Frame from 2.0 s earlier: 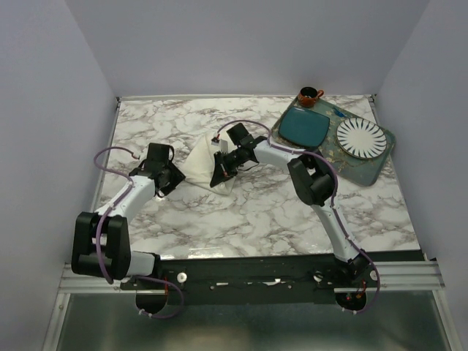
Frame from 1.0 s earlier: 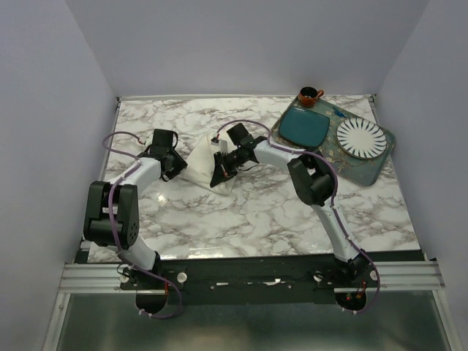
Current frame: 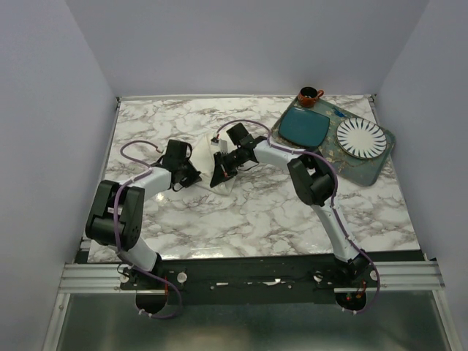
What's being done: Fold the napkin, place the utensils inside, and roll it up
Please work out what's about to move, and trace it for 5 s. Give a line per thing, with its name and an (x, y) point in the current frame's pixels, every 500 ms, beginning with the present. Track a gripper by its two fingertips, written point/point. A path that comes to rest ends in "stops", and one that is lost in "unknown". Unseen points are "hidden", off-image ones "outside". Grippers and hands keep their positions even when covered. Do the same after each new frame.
white cloth napkin: (212, 167) (217, 164) (221, 161) (224, 157) (226, 154) (226, 154) (226, 153) (226, 151) (226, 151) (226, 151) (214, 167)
robot's left gripper: (200, 178)/(200, 178) (203, 174)/(203, 174) (203, 173)/(203, 173) (203, 172)/(203, 172) (204, 171)/(204, 171) (205, 170)/(205, 170) (205, 170)/(205, 170) (205, 171)/(205, 171) (203, 173)/(203, 173) (192, 174)/(193, 173) (190, 186)/(199, 178)
robot's right gripper: (212, 186)/(212, 186) (213, 180)/(219, 179) (216, 172)/(219, 170) (213, 182)/(213, 182) (216, 181)/(217, 180) (214, 180)/(218, 176) (213, 182)/(221, 174) (213, 185)/(220, 177) (214, 185)/(220, 178) (216, 180)/(217, 180) (211, 190)/(211, 190)

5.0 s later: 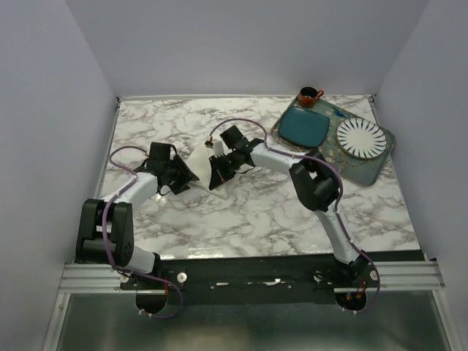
white cloth napkin: (214, 168) (218, 174) (223, 178) (227, 176) (228, 174) (229, 173) (225, 177) (222, 180) (222, 181) (223, 180) (225, 177)
robot's left gripper: (190, 186)/(199, 178) (194, 189)/(202, 181) (197, 183)/(198, 182) (197, 184)/(198, 183) (197, 185)/(198, 185) (197, 186)/(198, 186) (189, 190)/(196, 183) (185, 187)/(196, 177) (203, 180)/(204, 179) (205, 186)/(205, 186) (206, 184)/(206, 184)
robot's right gripper: (211, 190)/(211, 190) (214, 194)/(214, 194) (213, 194)/(214, 194) (209, 196)/(218, 188) (204, 198)/(212, 188) (204, 197)/(211, 189) (205, 194)/(205, 194) (209, 198)/(209, 198) (211, 199)/(211, 199) (212, 196)/(215, 196) (209, 194)/(219, 186)

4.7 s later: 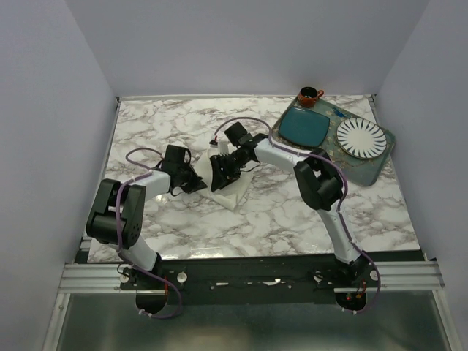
robot's left gripper: (205, 185)/(205, 185) (206, 183)/(206, 183) (206, 183)/(206, 183) (190, 175)/(197, 171) (200, 183)/(202, 182) (204, 186)/(205, 186) (205, 186)/(205, 186) (207, 185)/(207, 185) (206, 186)/(206, 186) (206, 186)/(206, 186) (195, 185)/(202, 180)
robot's right gripper: (212, 191)/(219, 189) (207, 202)/(216, 192) (215, 195)/(217, 192) (211, 200)/(211, 200) (214, 200)/(214, 200) (212, 201)/(220, 197) (214, 206)/(226, 195) (207, 199)/(217, 188) (211, 206)/(220, 195) (211, 205)/(217, 198) (210, 202)/(212, 200)

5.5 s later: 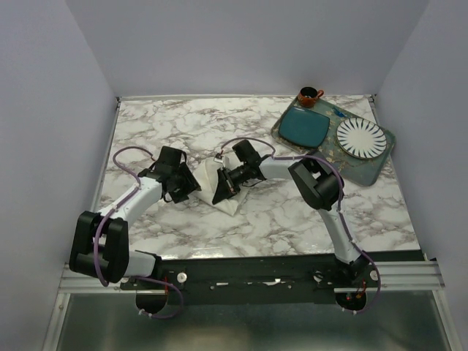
white cloth napkin: (222, 187) (223, 187) (225, 187) (227, 187) (230, 188) (231, 189) (232, 190) (231, 190) (228, 190) stops
robot's left gripper: (189, 197)/(200, 189) (194, 202)/(205, 194) (196, 199)/(207, 191) (194, 199)/(207, 188) (200, 190)/(207, 185) (202, 190)/(205, 188) (203, 196)/(205, 193) (202, 198)/(204, 195) (200, 198)/(202, 196) (186, 202)/(201, 190) (195, 201)/(209, 191)
robot's right gripper: (214, 204)/(215, 204) (215, 204)/(215, 205) (216, 204)/(216, 204) (216, 204)/(216, 204) (216, 204)/(216, 204) (215, 201)/(221, 199) (211, 205)/(224, 196) (210, 209)/(221, 199) (213, 206)/(213, 205) (218, 202)/(218, 202) (219, 204)/(219, 204)

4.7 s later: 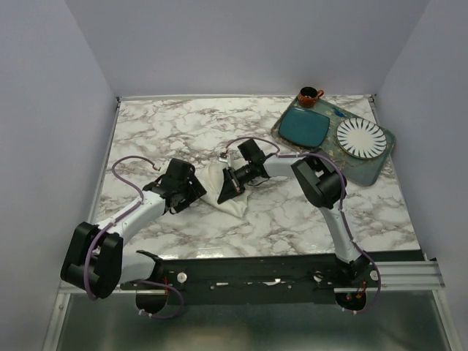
white cloth napkin: (224, 190) (227, 191) (230, 192) (231, 190) (230, 189) (227, 190) (223, 190) (219, 189) (217, 185) stops
robot's left gripper: (189, 203)/(204, 193) (201, 195)/(207, 191) (206, 189)/(206, 189) (206, 190)/(206, 190) (206, 190)/(206, 190) (188, 201)/(200, 192) (190, 195)/(200, 189) (205, 187)/(207, 186) (198, 187)/(199, 186) stops
robot's right gripper: (219, 203)/(219, 203) (219, 204)/(220, 204) (218, 199)/(228, 196) (212, 209)/(224, 198) (214, 204)/(221, 196) (209, 203)/(209, 203) (211, 200)/(211, 200) (211, 200)/(212, 200) (214, 196)/(223, 192) (211, 208)/(220, 191) (212, 201)/(217, 190)

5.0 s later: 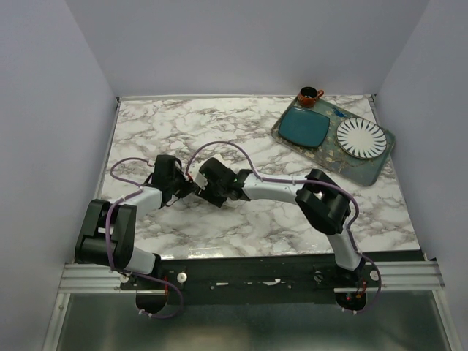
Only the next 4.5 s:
white cloth napkin: (215, 182) (211, 190) (208, 192) (208, 193) (208, 193) (208, 193) (207, 193) (206, 193) (207, 195) (208, 198)
robot's left gripper: (196, 186)/(197, 185) (184, 183)/(190, 178) (190, 184)/(193, 181) (191, 187)/(193, 185) (190, 186)/(192, 184) (191, 186)/(193, 184) (184, 181)/(190, 175) (181, 173)/(187, 169) (190, 181)/(194, 178) (192, 184)/(196, 181)
robot's right gripper: (212, 201)/(217, 190) (207, 205)/(208, 203) (205, 205)/(207, 205) (204, 205)/(209, 207) (208, 198)/(219, 187) (206, 208)/(214, 192) (205, 202)/(210, 193) (207, 200)/(212, 196) (209, 197)/(213, 197) (211, 195)/(220, 192)

